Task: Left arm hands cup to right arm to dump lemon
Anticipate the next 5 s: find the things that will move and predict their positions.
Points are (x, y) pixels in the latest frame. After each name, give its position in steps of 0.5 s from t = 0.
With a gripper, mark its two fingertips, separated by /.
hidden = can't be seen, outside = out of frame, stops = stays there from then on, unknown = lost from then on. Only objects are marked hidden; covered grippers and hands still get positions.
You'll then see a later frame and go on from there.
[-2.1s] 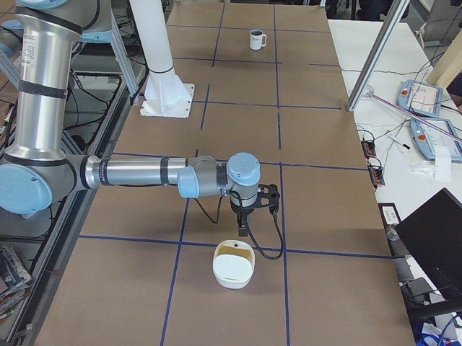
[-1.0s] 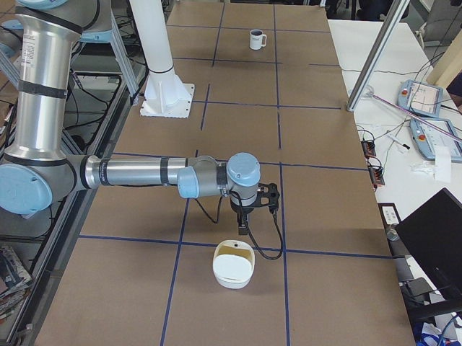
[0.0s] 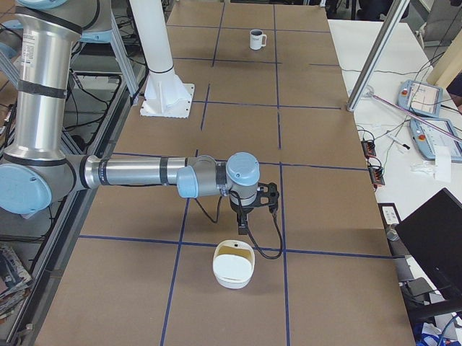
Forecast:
white mug: (256, 40) (256, 40) (256, 40) (256, 40) (256, 40) (257, 40) (263, 42) (268, 45) (271, 52) (269, 67) (268, 82)
robot's left gripper: outside/(249, 2) outside/(249, 2) (252, 6)/(251, 11) (256, 20)/(256, 25) (253, 28)/(253, 34) (255, 32)/(254, 38) (256, 36)/(256, 38) (264, 37)/(264, 38) (269, 49)/(269, 50) (265, 64)/(265, 64) (264, 78)/(264, 78)
robot's right gripper: (242, 205)/(243, 230) (243, 205)/(243, 229) (244, 203)/(245, 227) (244, 203)/(246, 227) (244, 202)/(246, 226) (244, 202)/(246, 226) (245, 200)/(247, 224) (258, 175)/(262, 196) (264, 151)/(271, 169) (260, 135)/(270, 149) (252, 118)/(262, 130)

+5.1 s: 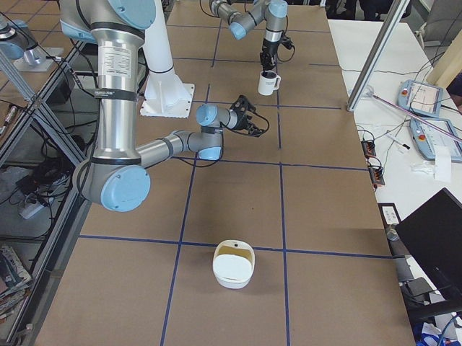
white mug: (268, 84) (261, 90) (255, 95) (252, 95) (250, 96) (249, 96) (250, 105) (251, 119) (251, 136) (246, 172) (241, 200)
robot's left gripper: (263, 79)/(263, 79) (257, 85)/(257, 86) (250, 89)/(250, 89) (246, 90)/(246, 91) (244, 91)/(244, 91) (243, 90)/(244, 90) (244, 84)/(247, 88) (250, 73)/(258, 80) (253, 73)/(261, 79) stops
robot's right gripper: (250, 116)/(261, 128) (242, 99)/(252, 110) (241, 97)/(251, 108) (242, 96)/(252, 106) (242, 96)/(252, 106) (243, 98)/(253, 107) (245, 102)/(254, 110) (248, 115)/(255, 123) (250, 134)/(256, 147) (251, 162)/(255, 180) (241, 195)/(242, 217)

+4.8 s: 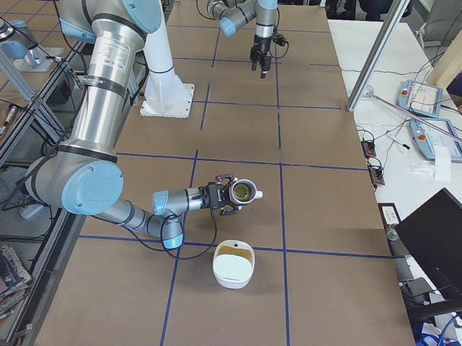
white mug: (243, 191) (239, 211) (238, 221) (238, 224) (237, 226) (235, 228) (233, 229) (230, 229) (230, 230) (243, 212) (259, 191)
yellow-green lemon: (242, 192) (237, 209) (236, 216) hidden hidden hidden hidden hidden hidden hidden hidden
robot's right gripper: (245, 181)/(248, 201) (241, 202)/(240, 223) (245, 205)/(242, 221) (246, 212)/(242, 223) (244, 218)/(240, 222) (242, 220)/(238, 219) (240, 222)/(236, 218) (236, 224)/(232, 216) (235, 225)/(231, 217) (249, 211)/(244, 209) (264, 195)/(259, 198)

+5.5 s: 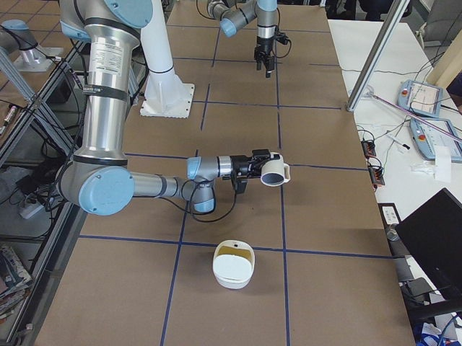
white mug: (274, 171) (276, 143) (275, 120) (268, 105) (262, 95) (262, 92) (261, 89) (261, 87) (261, 87) (262, 88) (267, 78)
robot's left gripper: (259, 72)/(268, 79) (261, 70)/(269, 77) (264, 69)/(272, 75) (264, 70)/(272, 76) (261, 74)/(269, 81) (257, 79)/(263, 86) (257, 81)/(261, 86) (256, 81)/(261, 86) (257, 83)/(260, 85) (258, 84)/(259, 84) (261, 79)/(261, 80)
robot's right gripper: (279, 160)/(274, 171) (283, 133)/(282, 151) (274, 115)/(277, 130) (265, 102)/(269, 113) (260, 96)/(264, 105) (260, 95)/(263, 103) (259, 91)/(263, 100) (260, 88)/(264, 97) (260, 89)/(264, 98) (258, 91)/(263, 101) (256, 100)/(261, 109)

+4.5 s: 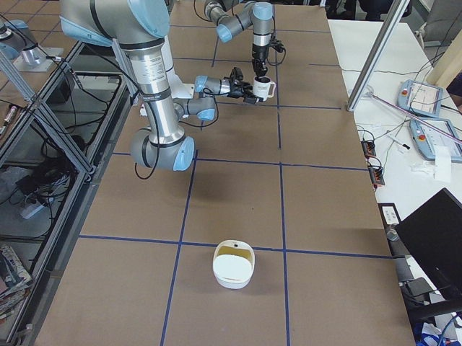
white mug: (262, 88) (267, 78) (266, 64) (261, 49) (256, 40) (252, 36) stops
robot's left gripper: (258, 84)/(259, 84) (261, 79)/(261, 80) (265, 61)/(265, 62) (260, 43)/(260, 43) (256, 35)/(256, 35) (252, 34)/(252, 34) (250, 33)/(250, 34) (252, 30)/(253, 33) (260, 12)/(261, 17) outside/(260, 5) outside
robot's right gripper: (258, 91)/(263, 101) (256, 100)/(261, 109) (265, 101)/(269, 110) (283, 112)/(289, 123) (296, 127)/(304, 142) (296, 132)/(304, 150) (295, 132)/(303, 150) (296, 132)/(303, 150) (290, 153)/(296, 173) (266, 188)/(273, 211) (257, 198)/(262, 222)

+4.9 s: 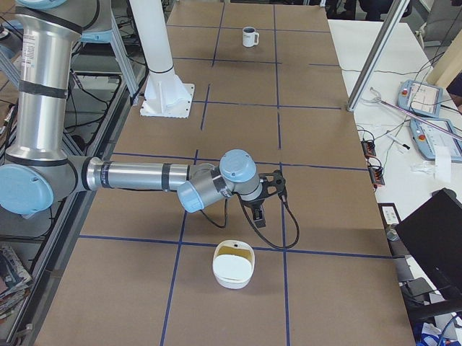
robot's left gripper: outside outside outside outside/(250, 1) outside/(250, 1) outside/(250, 1) outside/(249, 1) stops
robot's right gripper: (258, 197)/(263, 221) (251, 202)/(256, 226) (248, 207)/(251, 232) (245, 201)/(245, 226) (234, 204)/(235, 229) (222, 213)/(225, 238) (219, 216)/(221, 241) stops

